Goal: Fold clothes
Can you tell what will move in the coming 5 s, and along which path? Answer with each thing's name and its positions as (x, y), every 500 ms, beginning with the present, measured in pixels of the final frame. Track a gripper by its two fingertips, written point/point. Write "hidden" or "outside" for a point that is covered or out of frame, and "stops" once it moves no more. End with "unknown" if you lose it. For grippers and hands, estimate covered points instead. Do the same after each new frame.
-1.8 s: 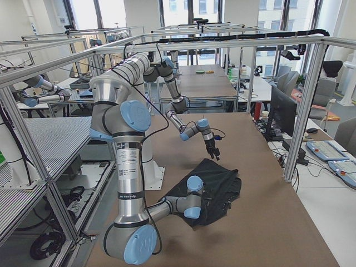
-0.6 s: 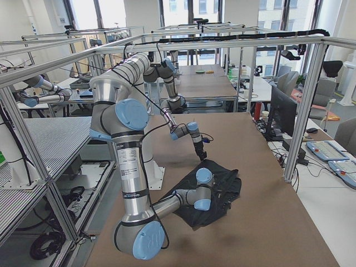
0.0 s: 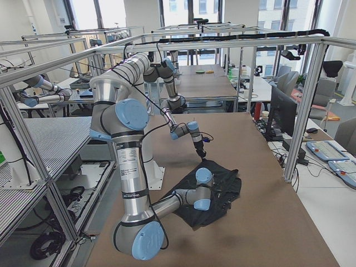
black t-shirt: (205, 192) (211, 189) (217, 186) (224, 185) (229, 187) stops
left gripper: (209, 199)/(208, 196) (209, 199)/(208, 196) (209, 199)/(208, 196) (209, 199)/(208, 196) (209, 199)/(208, 196) (208, 197)/(207, 193) (205, 191)/(204, 187) (202, 185)/(201, 181) (199, 179)/(198, 176) (196, 181)/(194, 177) (195, 186)/(193, 183)
right gripper: (203, 160)/(204, 160) (218, 159)/(220, 159) (233, 158)/(235, 158) (249, 159)/(250, 159) (258, 162)/(260, 162) (259, 163)/(262, 162) (255, 159)/(260, 160) (252, 156)/(258, 158) (249, 153)/(256, 156) stops

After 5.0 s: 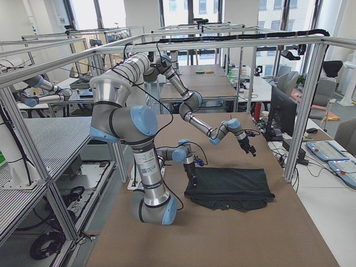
black t-shirt: (230, 188) (230, 188) (230, 188) (230, 188) (230, 188) (230, 188) (227, 190) (224, 192) (221, 193) stops
left gripper: (195, 186)/(193, 183) (195, 187)/(193, 184) (195, 187)/(193, 184) (195, 187)/(193, 185) (195, 187)/(193, 185) (195, 187)/(194, 186) (191, 193)/(190, 192) (187, 198)/(186, 197) (185, 199)/(184, 197) (185, 197)/(183, 195) (182, 200)/(182, 196)

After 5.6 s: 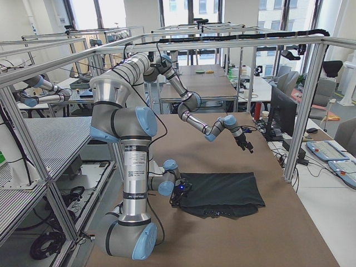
right gripper: (244, 150)/(252, 153) (243, 151)/(251, 154) (242, 152)/(251, 155) (242, 153)/(250, 156) (241, 154)/(250, 157) (241, 155)/(249, 157) (233, 156)/(241, 158) (207, 159)/(214, 161) (190, 163)/(195, 164) (186, 166)/(191, 166) (182, 168)/(186, 168)

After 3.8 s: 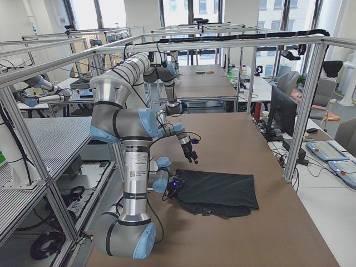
black t-shirt: (216, 192) (216, 192) (216, 192) (216, 192) (216, 192) (216, 191) (216, 190) (223, 189) (229, 190) (234, 192) (240, 195)
left gripper: (176, 198)/(177, 197) (176, 198)/(177, 197) (176, 198)/(177, 197) (176, 198)/(177, 197) (179, 193)/(180, 192) (182, 187)/(184, 185) (186, 180)/(187, 179) (207, 176)/(208, 175) (225, 181)/(227, 180) (242, 188)/(244, 186) (258, 195)/(261, 193)
right gripper: (191, 162)/(197, 164) (187, 165)/(192, 166) (184, 167)/(188, 167) (180, 169)/(183, 169) (182, 165)/(185, 164) (185, 159)/(188, 159) (188, 153)/(190, 153) (208, 152)/(209, 151) (220, 154)/(223, 153) (231, 157)/(235, 156) (241, 160)/(246, 158)

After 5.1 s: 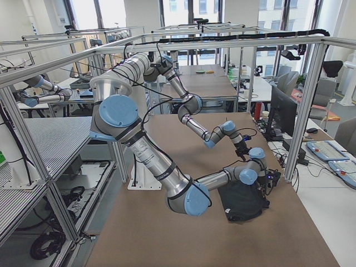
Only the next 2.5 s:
left gripper: (263, 197)/(266, 195) (279, 218)/(283, 215) (296, 239)/(300, 235) (312, 261)/(317, 255) outside outside
right gripper: (244, 161)/(250, 159) (242, 150)/(247, 149) (240, 140)/(244, 140) (238, 130)/(242, 130) (234, 118)/(237, 118) (231, 112)/(234, 111)

